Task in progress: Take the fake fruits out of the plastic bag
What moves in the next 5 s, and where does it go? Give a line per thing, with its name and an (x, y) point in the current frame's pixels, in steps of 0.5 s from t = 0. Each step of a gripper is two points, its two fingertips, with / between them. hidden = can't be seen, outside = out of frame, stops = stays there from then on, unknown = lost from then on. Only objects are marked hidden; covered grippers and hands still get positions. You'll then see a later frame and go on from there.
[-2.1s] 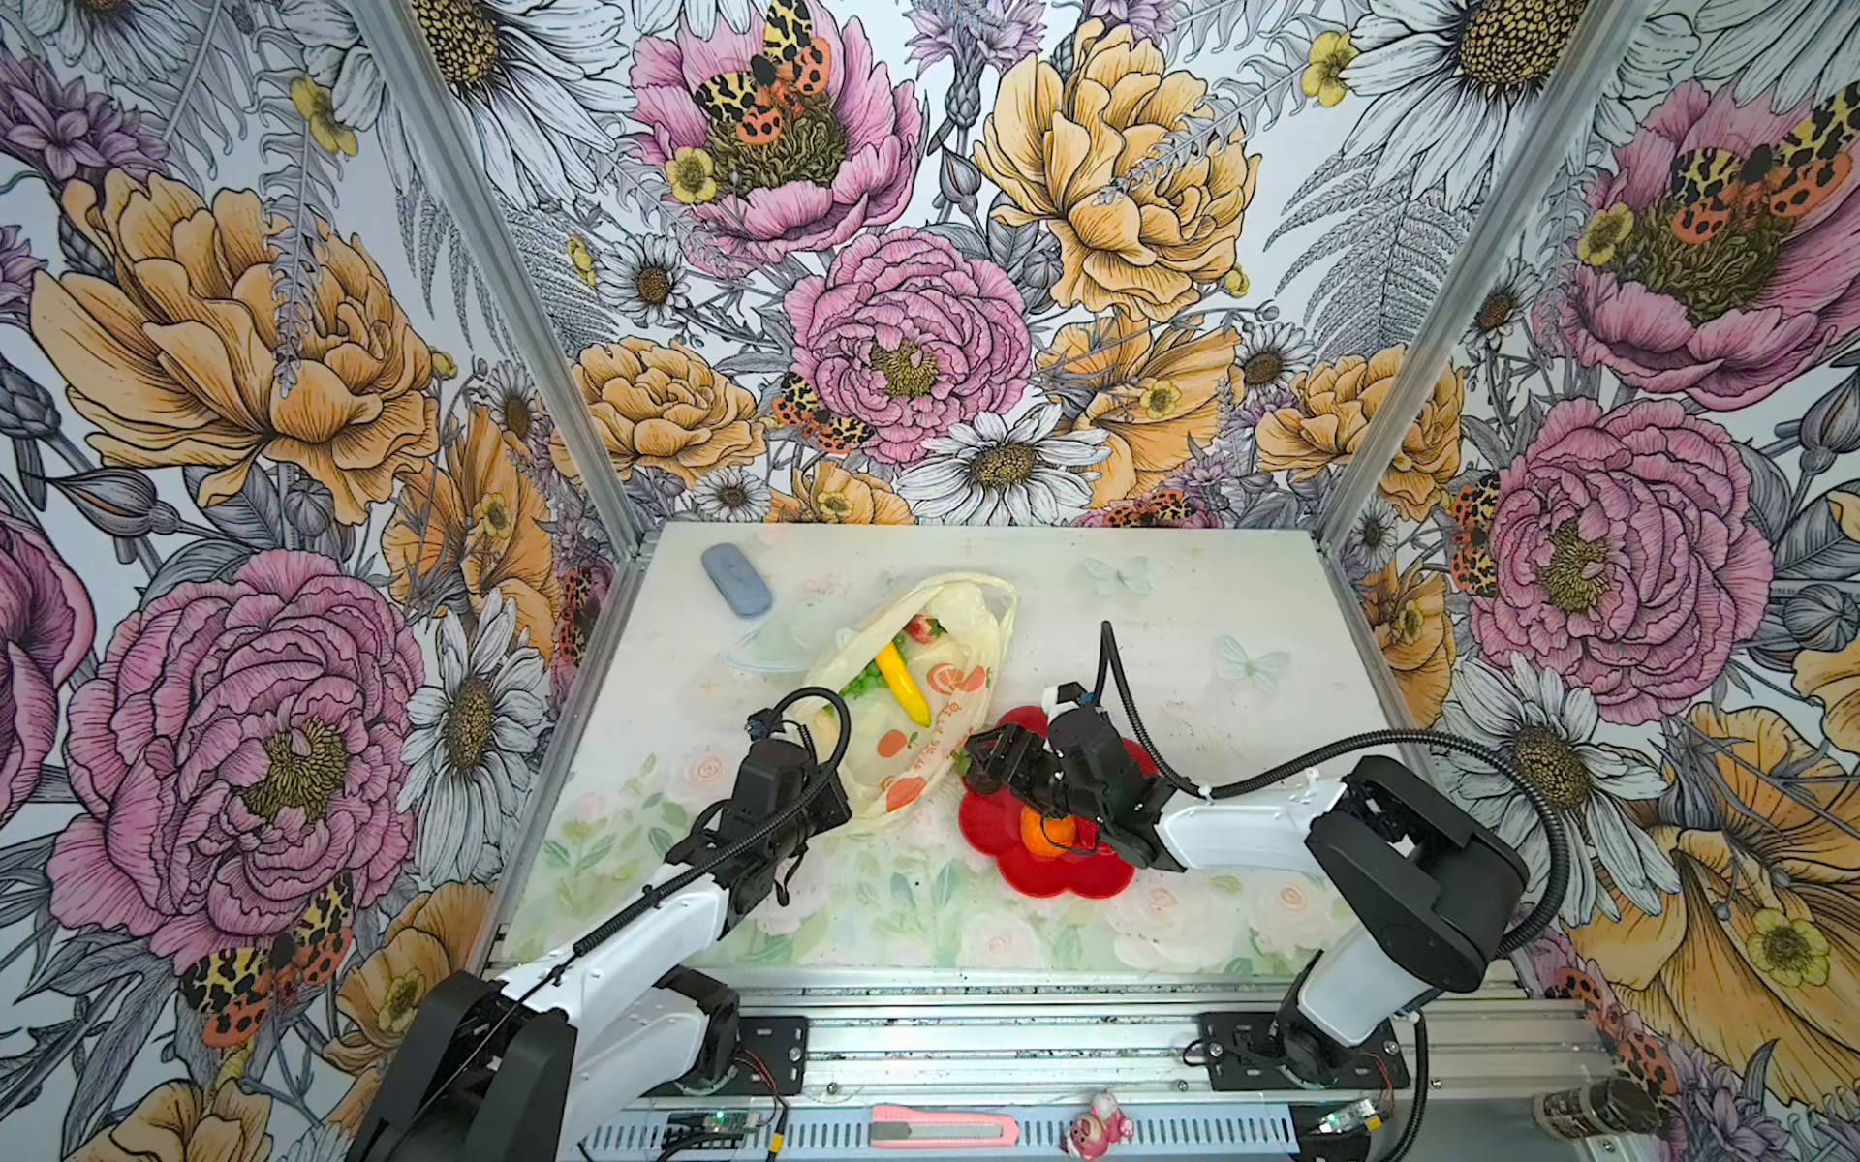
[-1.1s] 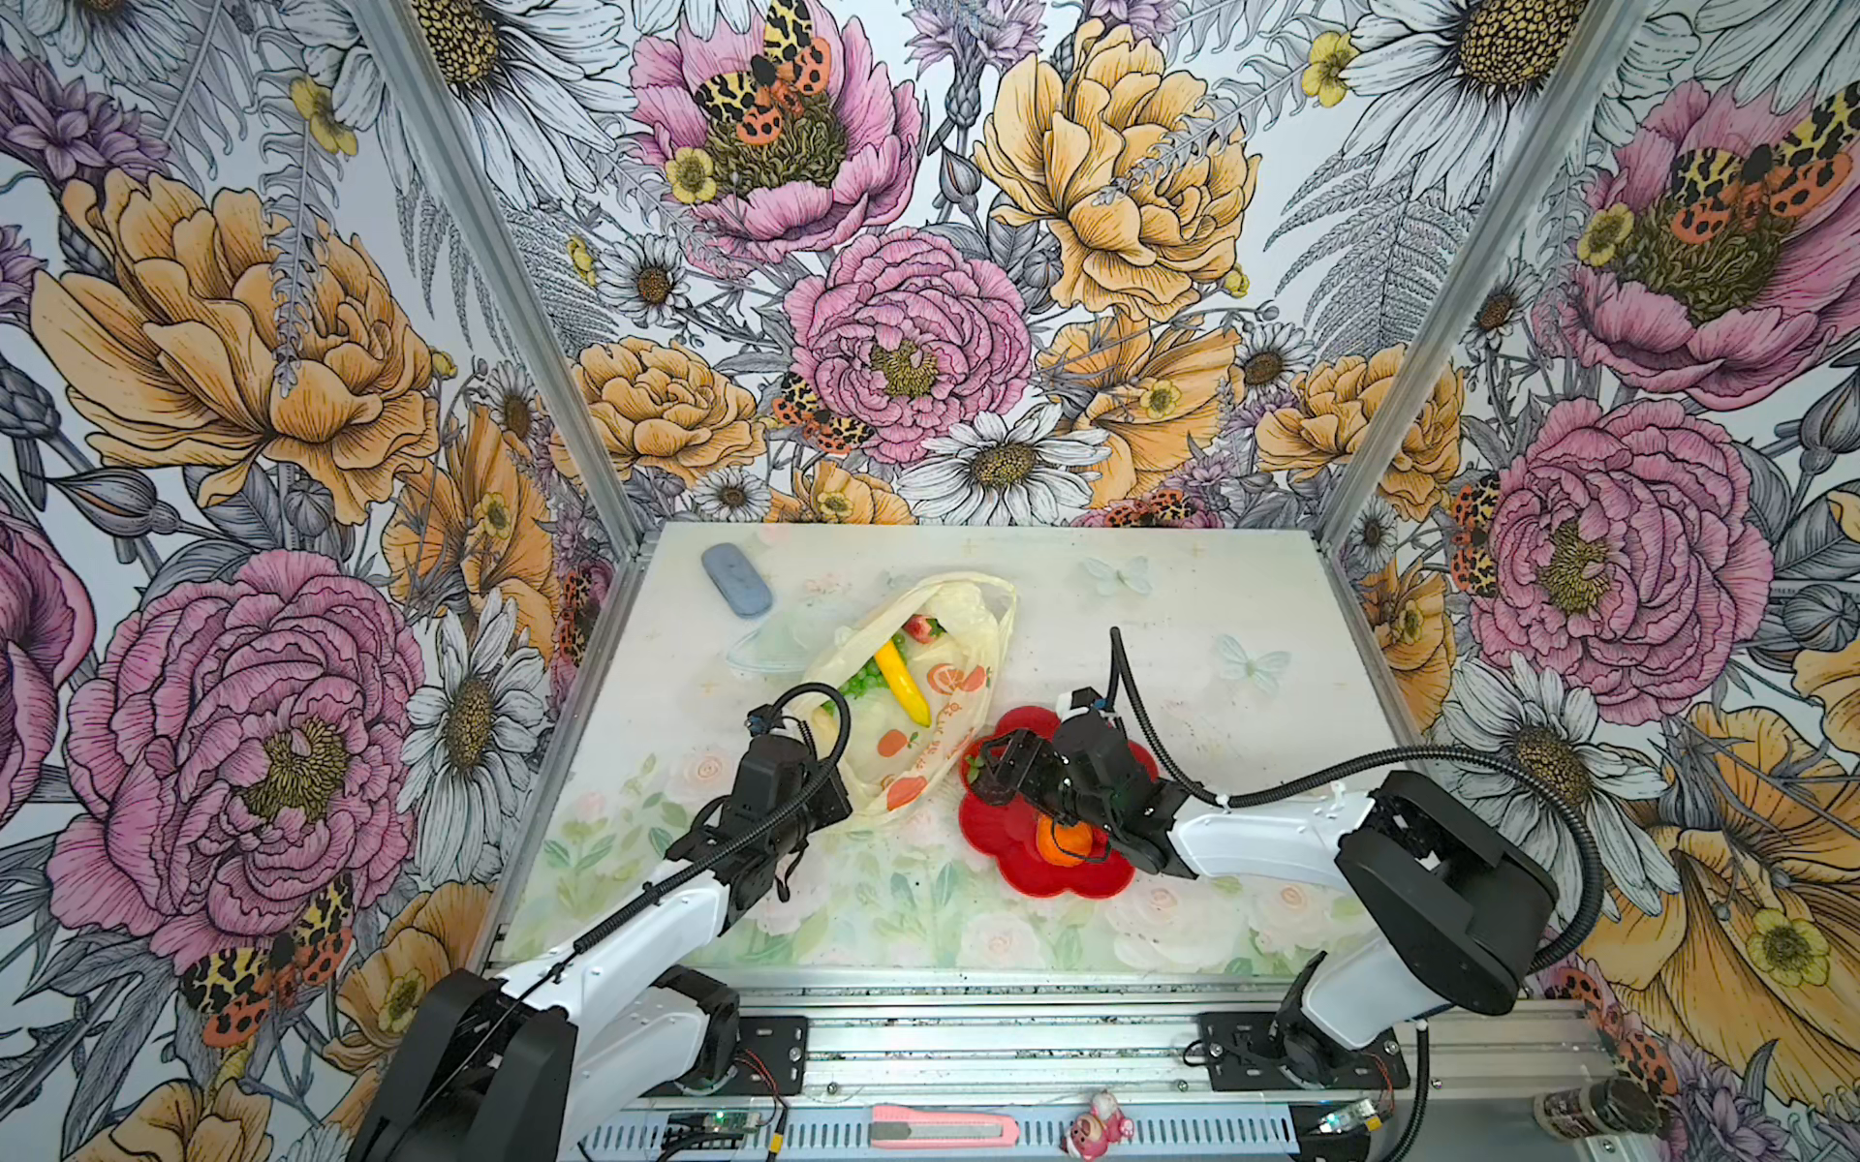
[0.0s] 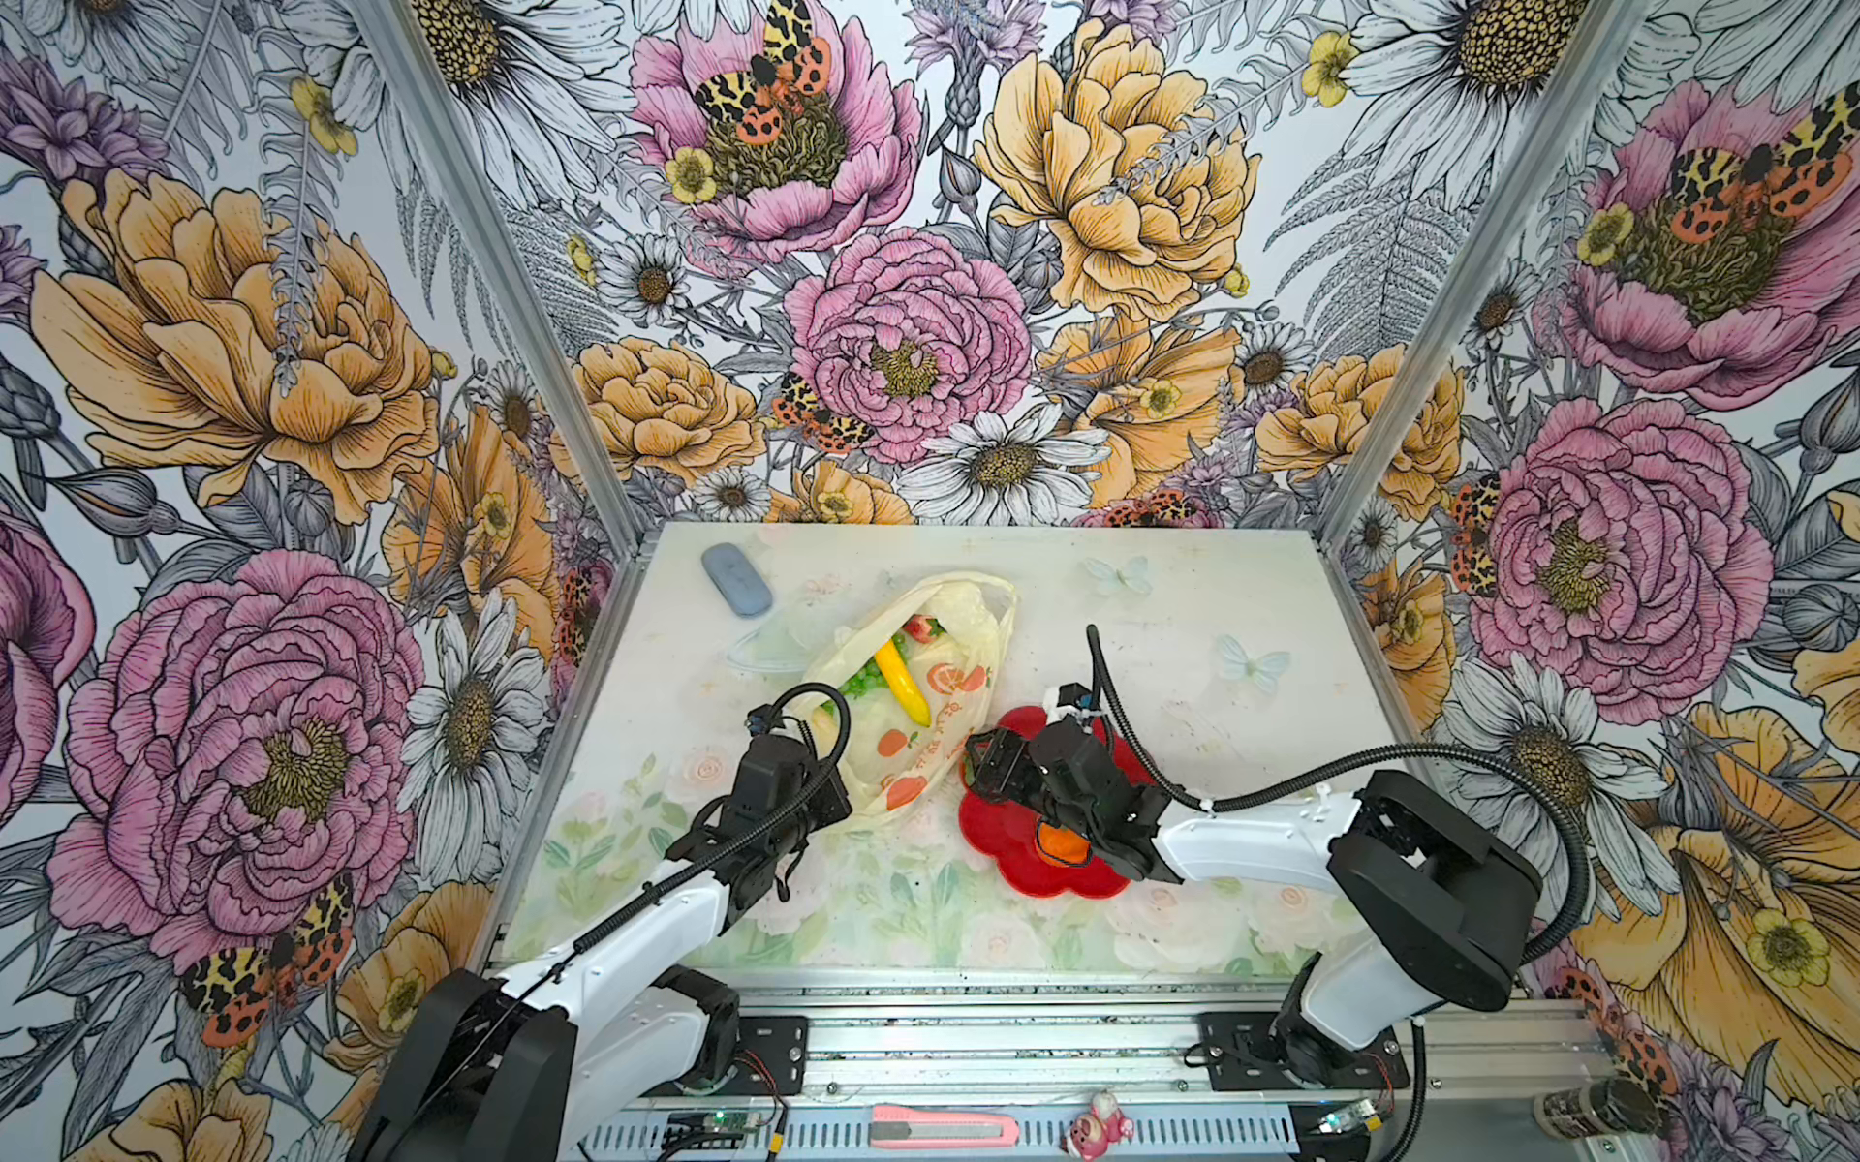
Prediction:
green fake grapes: (863, 680) (863, 680) (863, 680) (863, 680) (863, 680) (863, 680) (863, 680) (860, 680) (846, 694) (833, 706) (826, 709)
robot's left gripper: (837, 774)/(837, 774) (837, 774)/(837, 774) (837, 774)/(837, 774) (836, 775)/(836, 775) (836, 775)/(836, 775) (836, 776)/(836, 776) (836, 775)/(836, 775) (836, 771)/(836, 771) (809, 775)/(809, 775) (777, 792)/(777, 792) (781, 790)/(781, 790)
robot's right gripper: (972, 741)/(1019, 765) (986, 734)/(1031, 760) (986, 739)/(1032, 759) (978, 745)/(1020, 763) (1004, 750)/(1046, 771) (1007, 762)/(1050, 782) (1010, 761)/(1055, 779) (985, 714)/(1031, 727) (865, 718)/(905, 718) (818, 749)/(858, 743) (779, 753)/(828, 744)

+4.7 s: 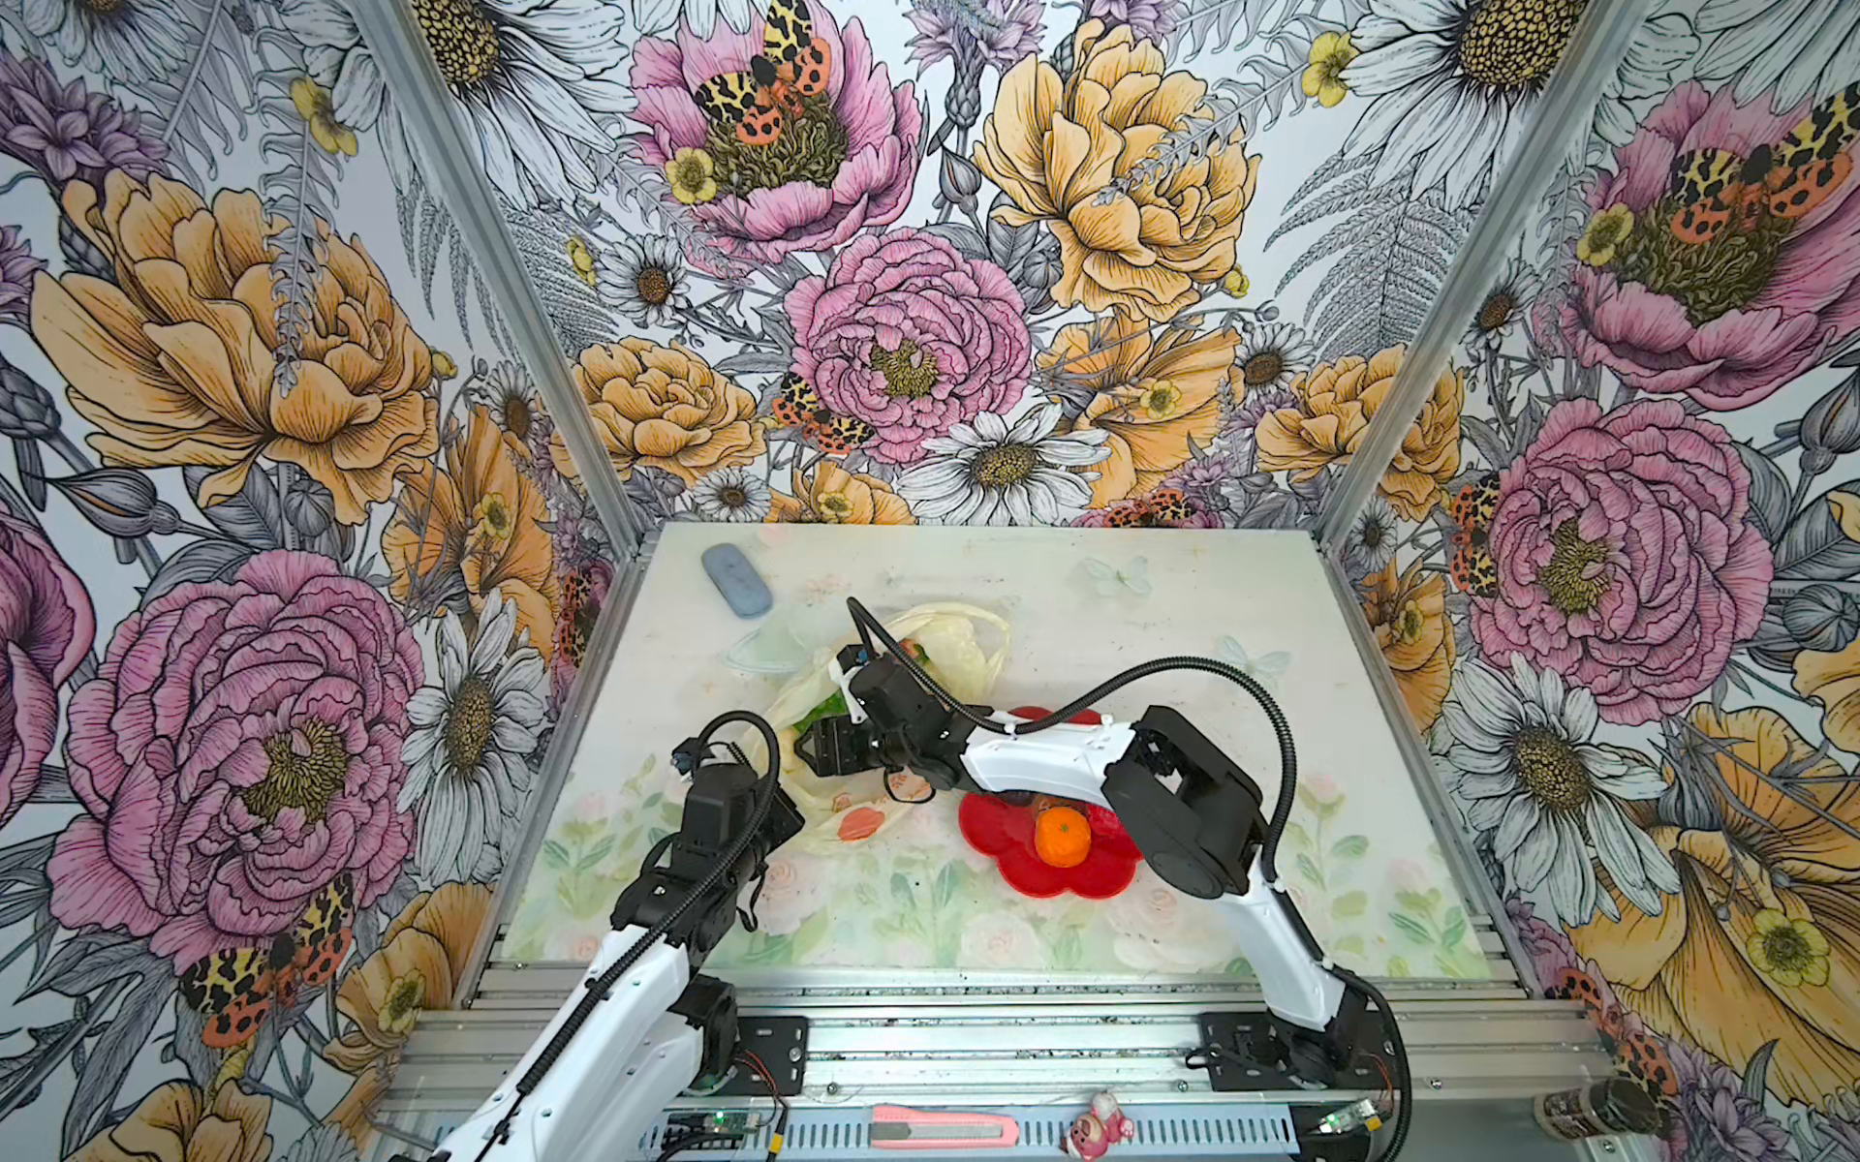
beige fake pear: hidden hidden hidden hidden (838, 725) (907, 754) (984, 789) (1008, 800) stops
robot's right gripper: (798, 745)/(840, 738) (767, 751)/(817, 741) (766, 747)/(811, 737) (810, 740)/(851, 729) (823, 725)/(862, 714) (920, 736)/(960, 715) (986, 809)/(1024, 779) (995, 827)/(1034, 797) (993, 829)/(1033, 801) (995, 820)/(1037, 795) (990, 820)/(1048, 787)

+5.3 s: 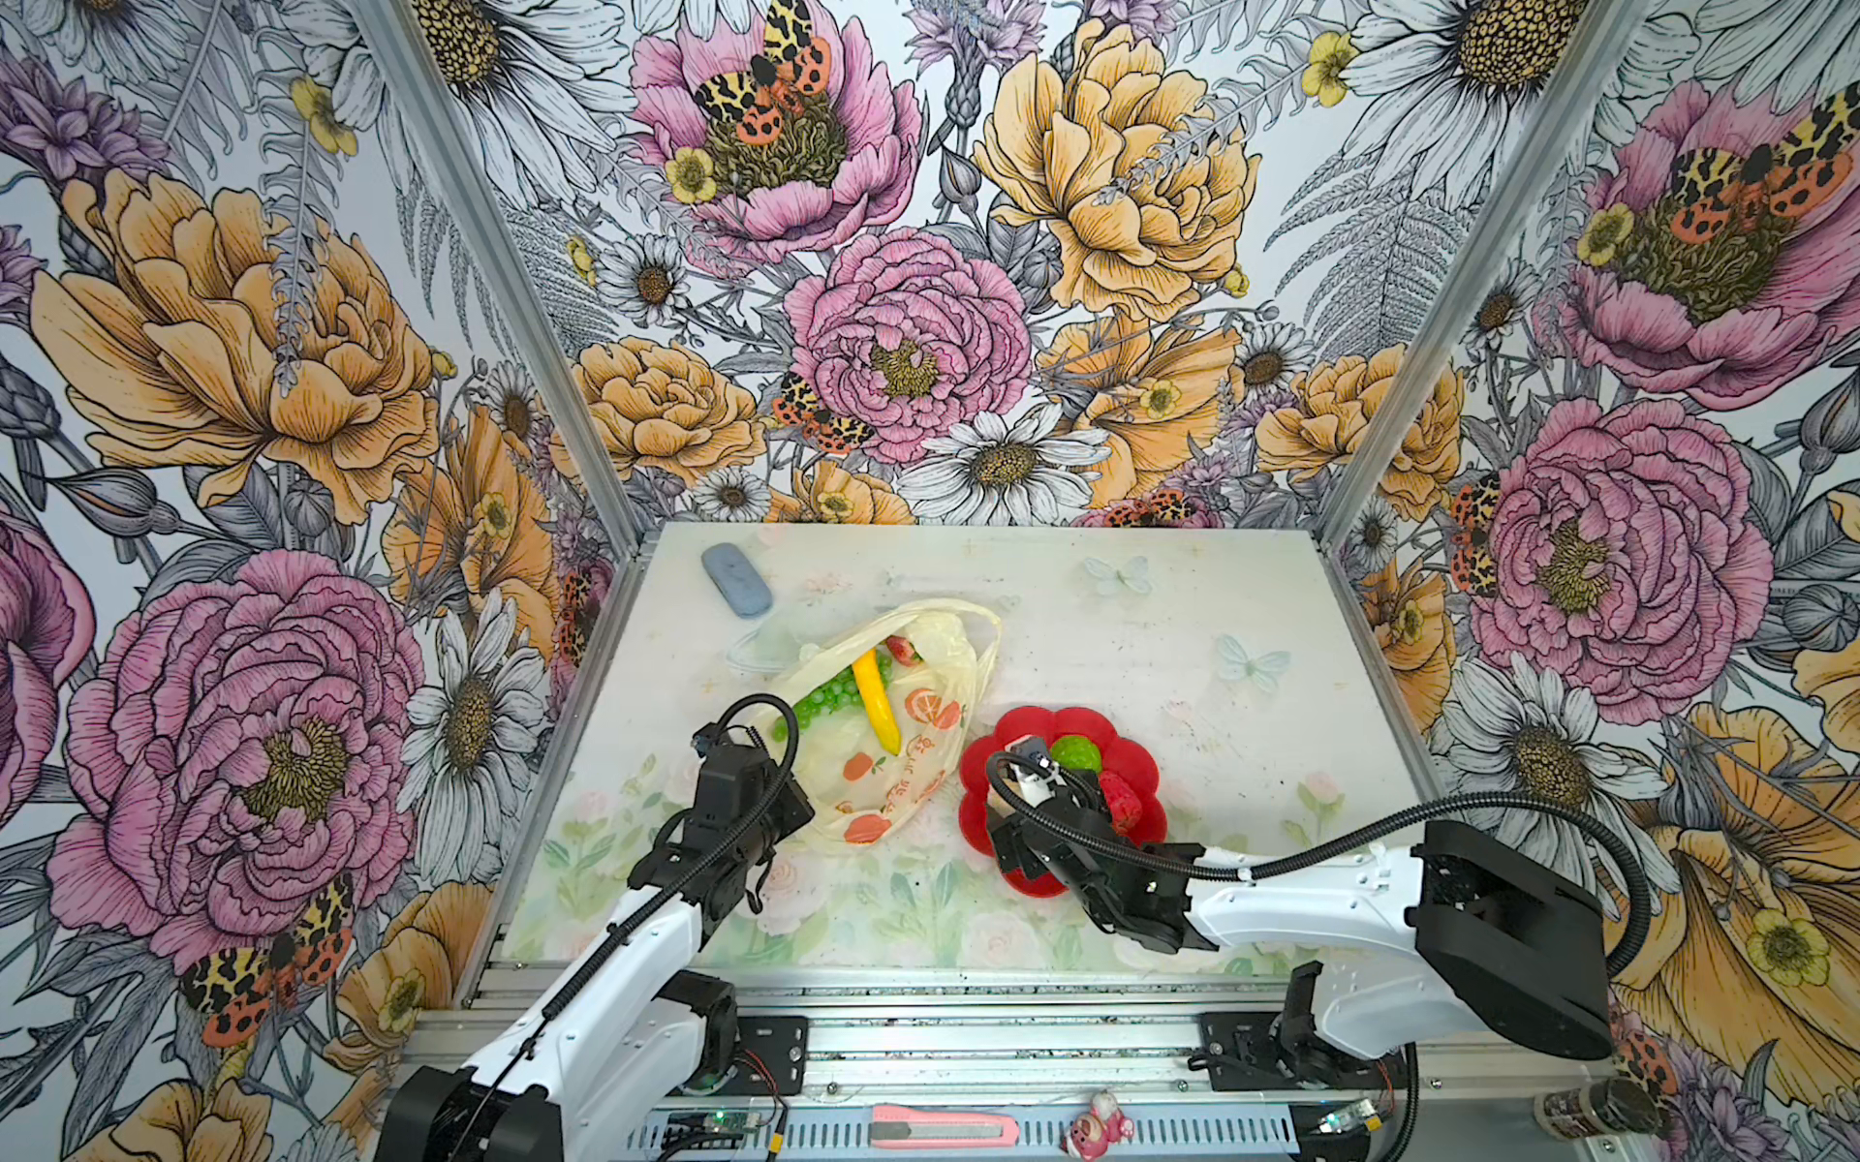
robot's left gripper: (793, 787)/(793, 787) (832, 769)/(832, 769) (851, 780)/(851, 780) (834, 788)/(834, 788) (830, 795)/(830, 795) (829, 798)/(829, 798) (829, 798)/(829, 798) (826, 802)/(826, 802) (821, 784)/(821, 784) (825, 760)/(825, 760) (814, 753)/(814, 753)
robot's right gripper: (990, 806)/(1054, 774) (1015, 740)/(1068, 730) (923, 668)/(959, 673) (900, 654)/(929, 665) (915, 642)/(936, 654) (919, 635)/(935, 645) (919, 628)/(927, 634) (919, 630)/(920, 630) (912, 638)/(913, 639) (908, 662)/(909, 662) (917, 696)/(918, 696)

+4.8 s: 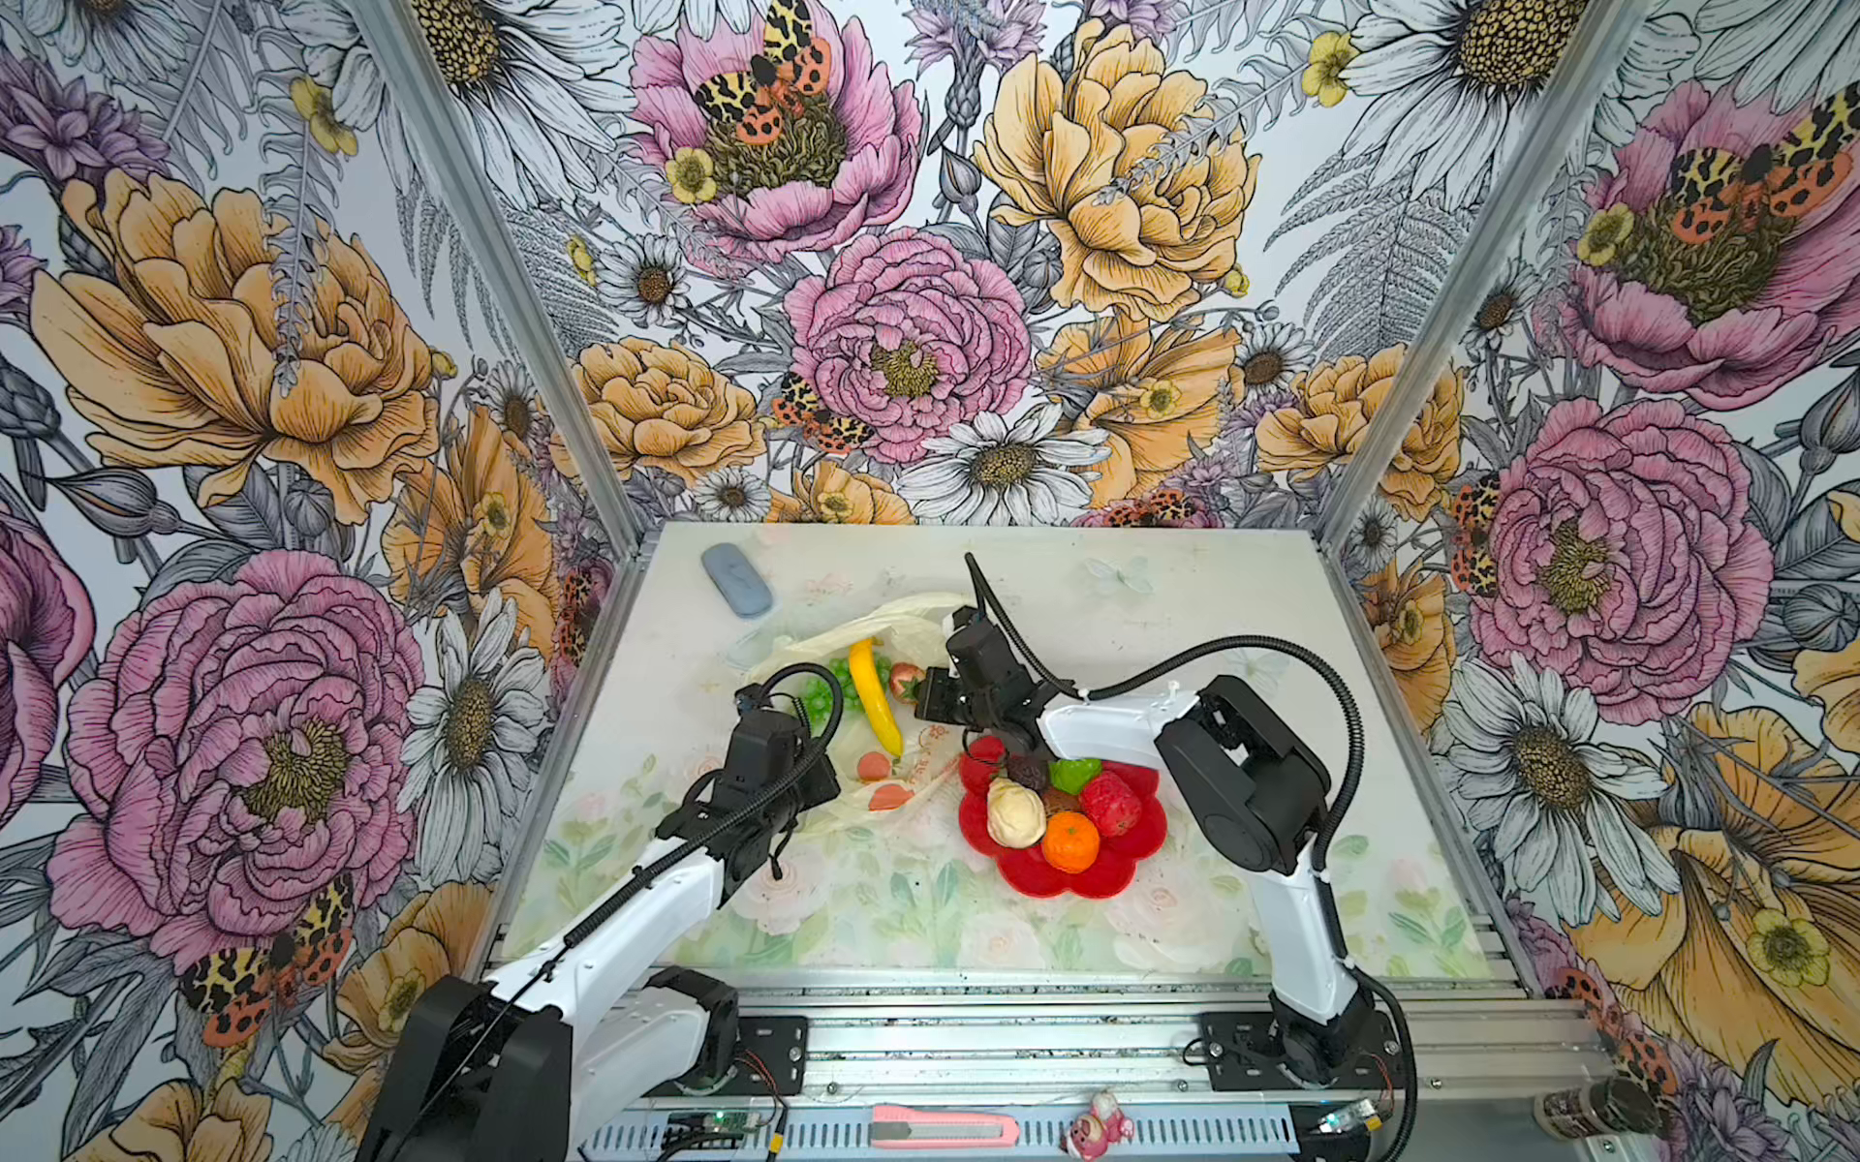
fake strawberry: (907, 683) (907, 688) (969, 702) (1030, 755) (1061, 790) stops
robot's right gripper: (918, 688)/(919, 688) (919, 685)/(921, 685) (978, 691)/(979, 691) (1050, 754)/(1051, 754) (1075, 789)/(1076, 789) (1078, 786)/(1079, 786) (1062, 782)/(1063, 782) (1059, 783)/(1072, 780) (1045, 756)/(1110, 746) (956, 684)/(1022, 667) (864, 716)/(911, 697)

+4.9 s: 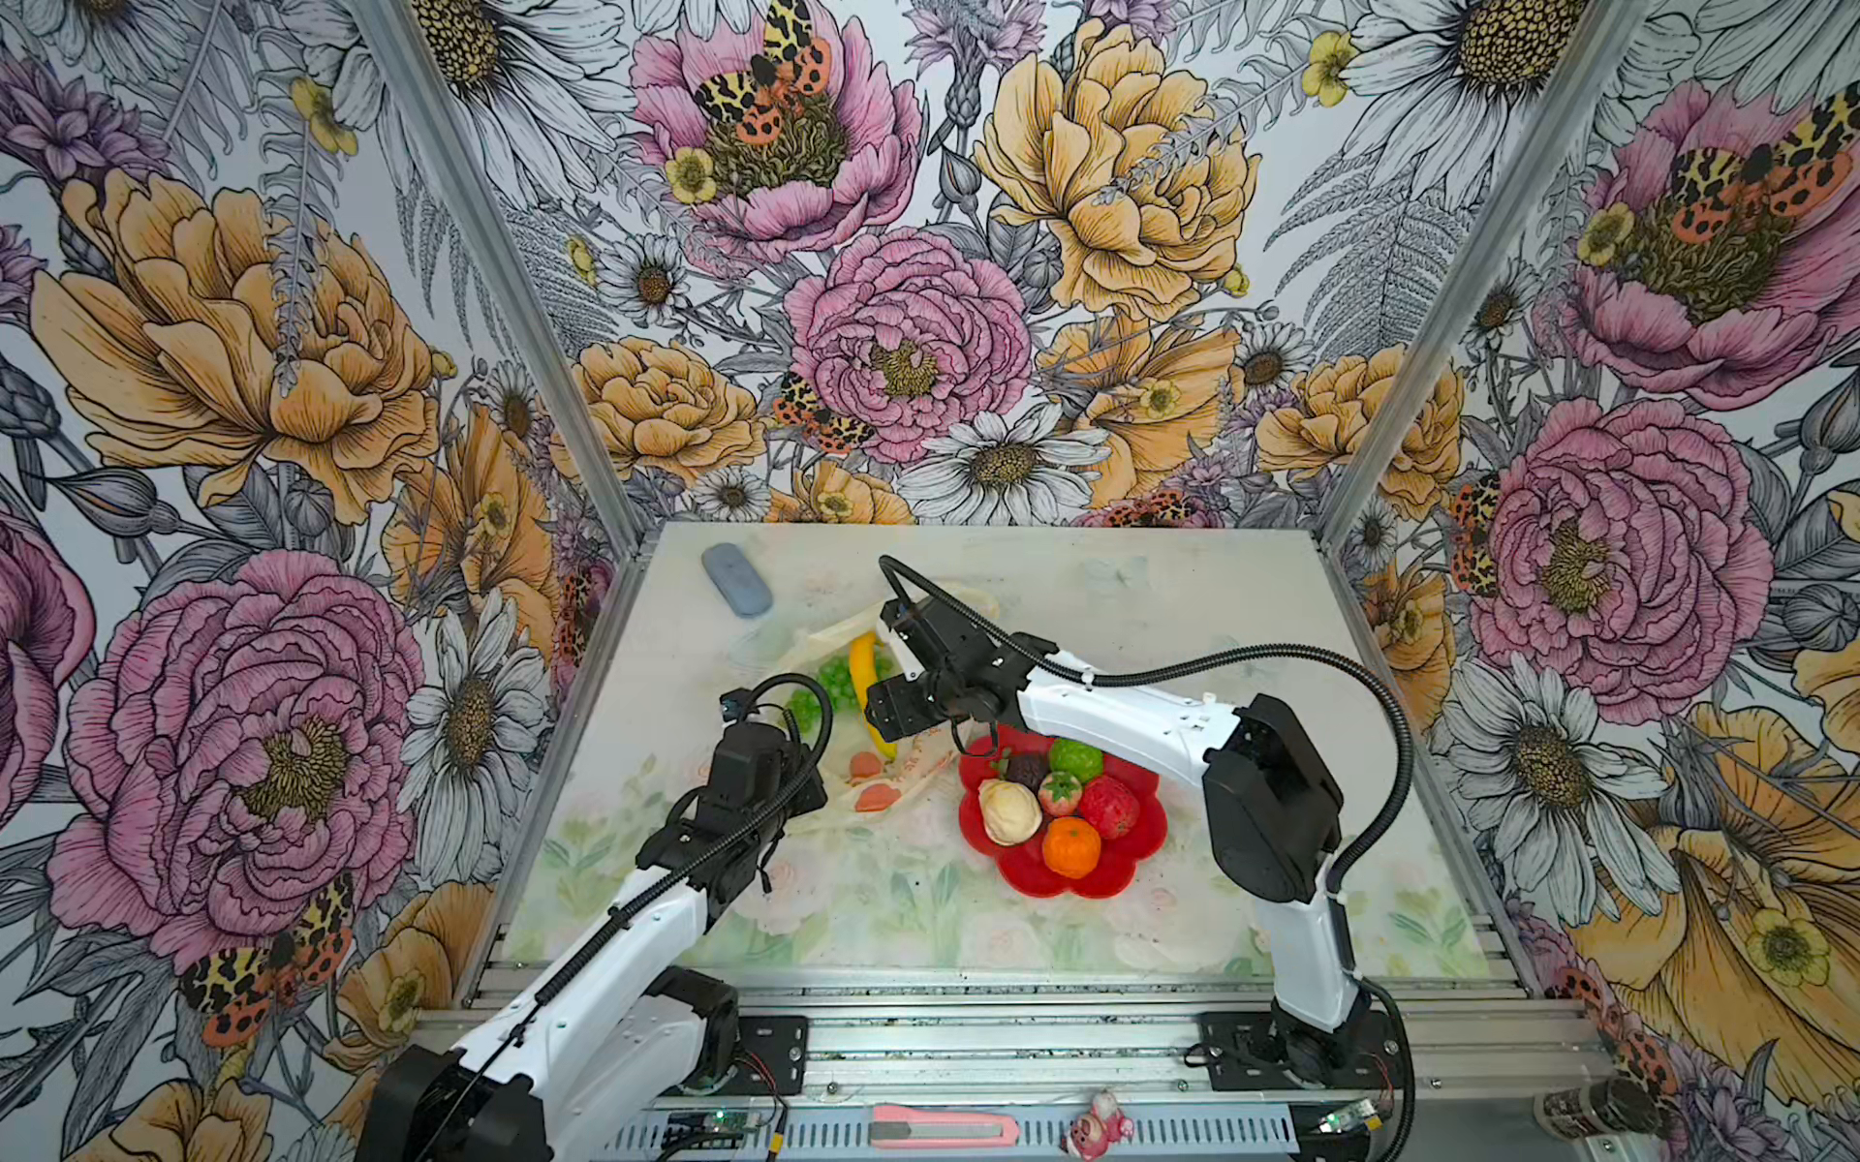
yellow fake banana: (869, 694) (869, 696) (867, 695) (872, 688) (889, 689) (914, 702) (956, 705) (992, 748) (1016, 824) (1023, 851) (1026, 850)
robot's right gripper: (870, 713)/(919, 694) (853, 726)/(892, 711) (860, 724)/(882, 715) (870, 715)/(887, 708) (888, 719)/(904, 711) (919, 750)/(934, 739) (986, 759)/(997, 741) (1051, 794)/(1057, 773) (1088, 869)/(1088, 848) stops

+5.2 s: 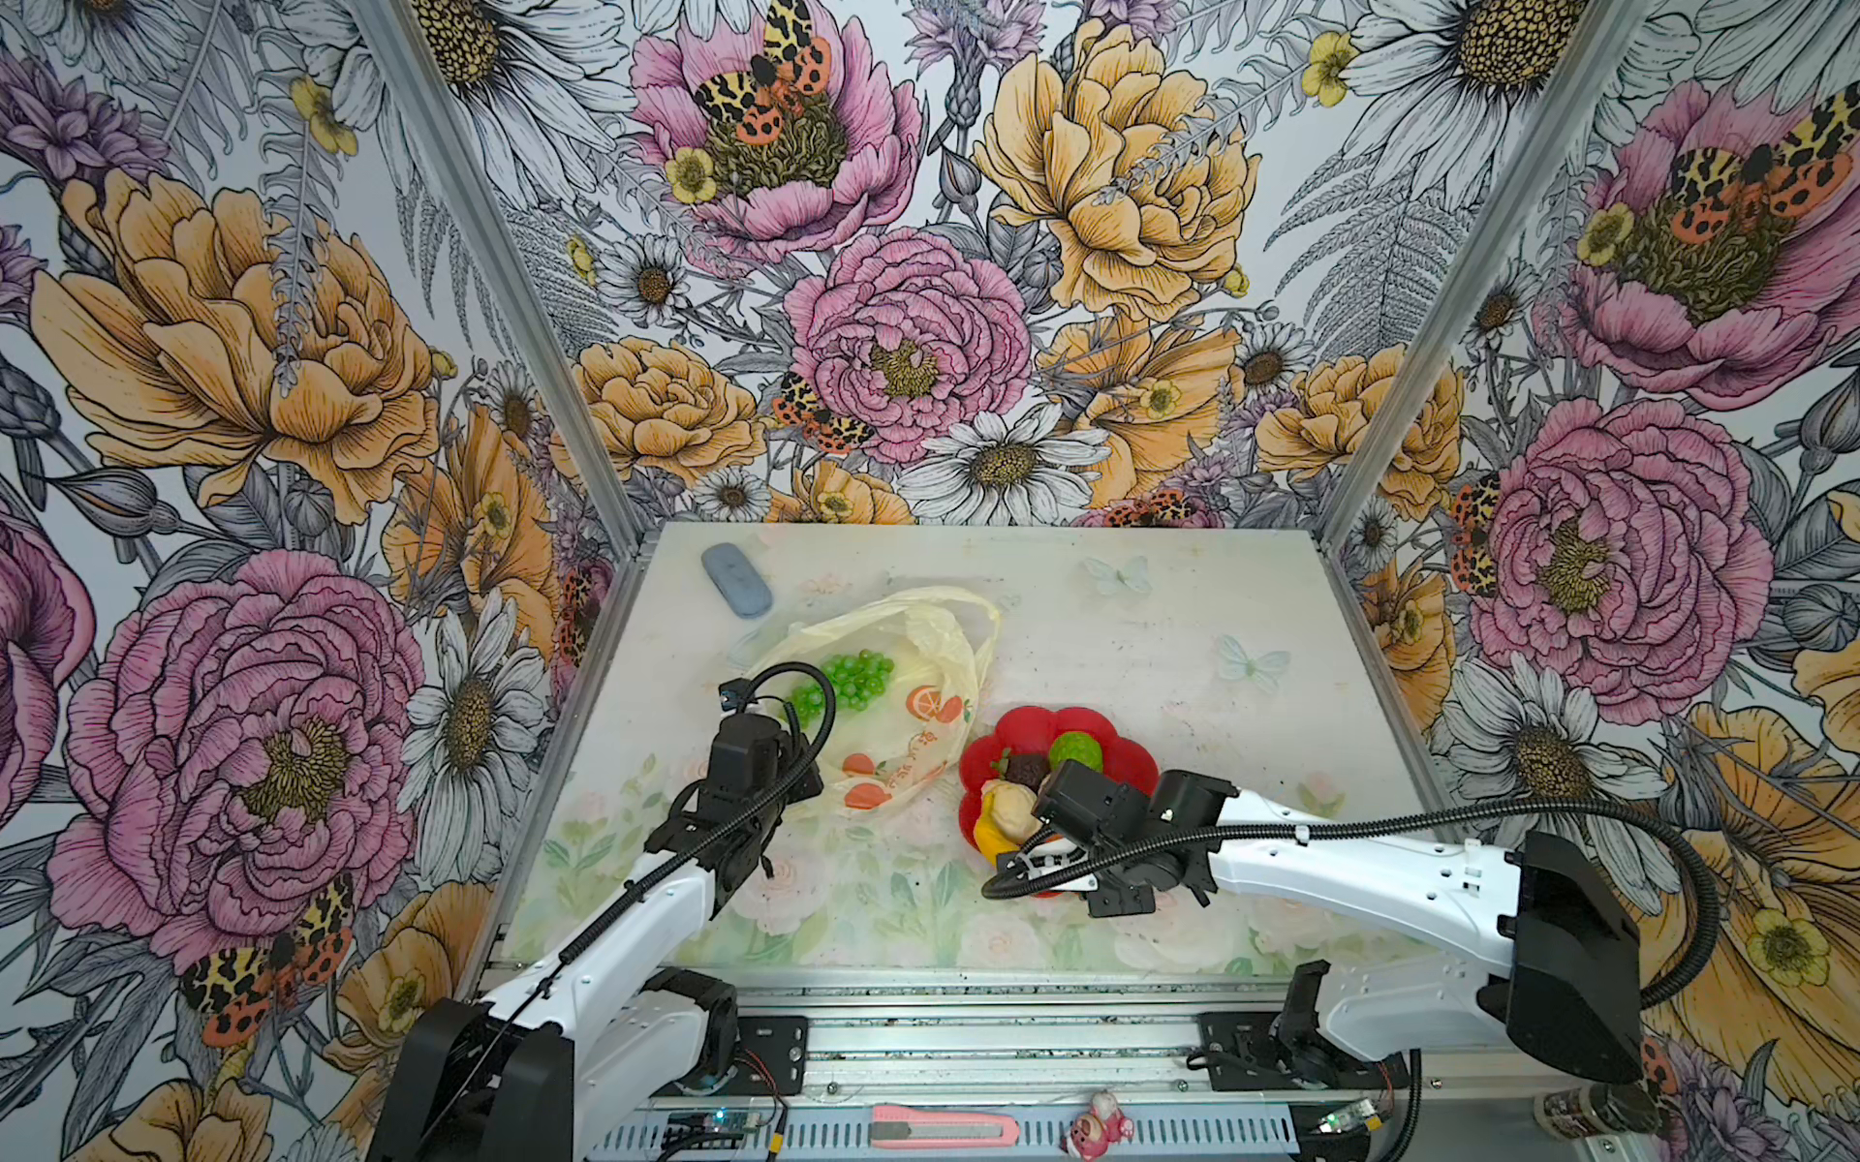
green fake grapes: (843, 686) (843, 686) (843, 686) (843, 686) (829, 694) (816, 703) (806, 712) (817, 710) stops
robot's left gripper: (796, 744)/(796, 744) (796, 744)/(796, 744) (796, 744)/(796, 744) (796, 744)/(796, 744) (800, 745)/(800, 745) (785, 773)/(785, 773) (752, 811)/(752, 811) (752, 815)/(752, 815) (756, 813)/(756, 813) (759, 812)/(759, 812) (772, 809)/(772, 809)
robot's right gripper: (1090, 880)/(1087, 859) (1087, 873)/(1084, 851) (1090, 888)/(1084, 847) (1056, 884)/(1055, 833) (954, 798)/(975, 752) (860, 716)/(896, 695) (811, 735)/(848, 718) (843, 694)/(889, 688) (849, 663)/(894, 672) (854, 675)/(890, 685) (842, 664)/(875, 673)

